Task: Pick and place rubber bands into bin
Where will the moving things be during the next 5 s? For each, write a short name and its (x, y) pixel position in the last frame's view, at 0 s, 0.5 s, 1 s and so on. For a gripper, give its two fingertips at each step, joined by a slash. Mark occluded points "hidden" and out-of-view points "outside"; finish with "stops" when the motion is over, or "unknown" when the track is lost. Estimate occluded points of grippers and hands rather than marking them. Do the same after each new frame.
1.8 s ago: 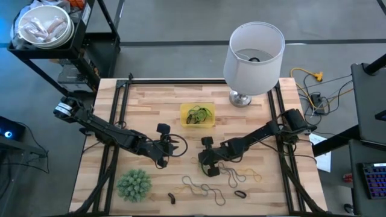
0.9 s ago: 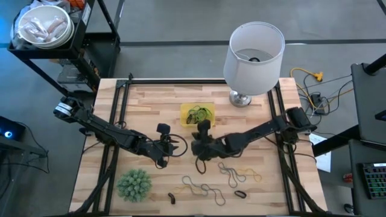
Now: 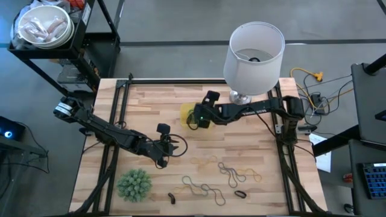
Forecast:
robot's right gripper: (202, 105)/(202, 105) (202, 108)/(203, 107) (201, 113)/(202, 108) (211, 139)/(210, 135) (228, 163)/(227, 159) (229, 175)/(228, 172) (231, 169)/(231, 167) (232, 170)/(232, 167) (233, 168)/(233, 168) (225, 158)/(225, 158) (216, 142)/(216, 142)

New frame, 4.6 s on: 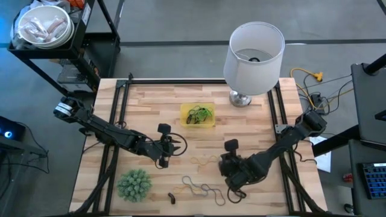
robot's left gripper: (180, 142)/(180, 146) (180, 142)/(180, 146) (180, 142)/(180, 146) (180, 142)/(180, 146) (180, 142)/(180, 146) (180, 142)/(180, 146) (180, 142)/(180, 146) (180, 142)/(180, 146) (182, 150)/(181, 154) (190, 158)/(189, 161) (193, 162)/(192, 165)
robot's right gripper: (222, 155)/(222, 155) (215, 138)/(215, 138) (208, 116)/(208, 116) (204, 103)/(204, 103) (203, 100)/(203, 100) (201, 106)/(201, 106) (200, 110)/(201, 107) (211, 131)/(211, 128) (219, 156)/(219, 153) (221, 157)/(221, 155) (231, 155)/(231, 153)

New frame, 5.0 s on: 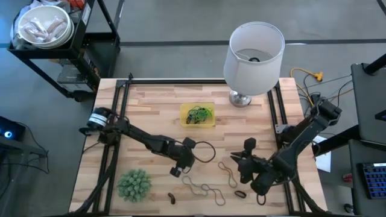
yellow rubber band: (203, 162) (203, 162) (203, 162) (203, 162) (202, 161) (201, 160) (201, 160) (201, 159) (201, 153) (200, 148) (201, 131)
robot's left gripper: (193, 162)/(192, 165) (192, 160)/(191, 163) (190, 160)/(190, 162) (186, 159)/(186, 159) (184, 157)/(184, 157) (186, 155)/(186, 158) (193, 156)/(192, 159) (193, 158)/(192, 160) (192, 155)/(192, 155) (197, 142)/(197, 142) (198, 123)/(198, 123)

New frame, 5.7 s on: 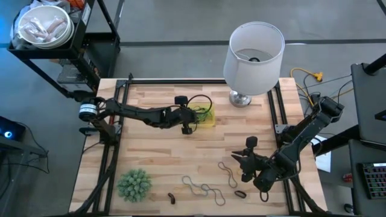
yellow rubber band: (250, 174) (250, 174) (250, 174) (250, 174) (250, 174) (250, 174) (250, 174) (250, 174) (249, 174) (243, 168) (234, 157)
robot's left gripper: (194, 111)/(194, 111) (194, 110)/(194, 110) (194, 110)/(194, 111) (194, 110)/(195, 113) (190, 130)/(189, 134) (183, 139)/(182, 143) stops
robot's right gripper: (232, 154)/(232, 152) (232, 154)/(232, 152) (232, 154)/(232, 152) (232, 154)/(232, 152) (232, 169)/(232, 167) (243, 169)/(243, 167) (248, 169)/(249, 167) (249, 170)/(250, 165) (250, 169)/(250, 167) (242, 166)/(242, 166) (229, 154)/(229, 154)

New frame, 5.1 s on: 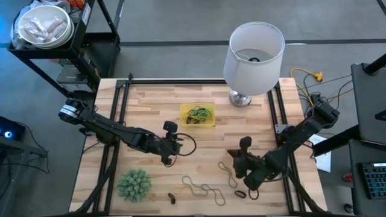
yellow rubber band: (232, 155) (224, 143) (211, 127) (200, 114) stops
robot's right gripper: (228, 151)/(228, 151) (222, 138)/(222, 138) (209, 122)/(209, 122) (204, 110)/(204, 110) (203, 110)/(203, 110) (201, 115)/(202, 111) (209, 132)/(210, 129) (224, 164)/(223, 162) (231, 177)/(231, 175) (228, 170)/(228, 168) (227, 172)/(227, 166)

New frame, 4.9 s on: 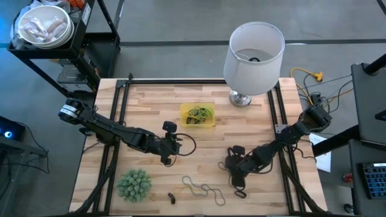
gray rubber band: (229, 174) (229, 174) (228, 173) (227, 172) (219, 164) (215, 158) hidden (198, 113) stops
robot's right gripper: (229, 171)/(229, 165) (226, 174)/(227, 167) (227, 169)/(228, 166) (226, 164)/(226, 164) (218, 159)/(218, 159) (210, 147)/(210, 147) (206, 125)/(206, 125) (206, 109)/(206, 109) (205, 104)/(205, 104) (206, 107)/(206, 107) (203, 113)/(203, 108)

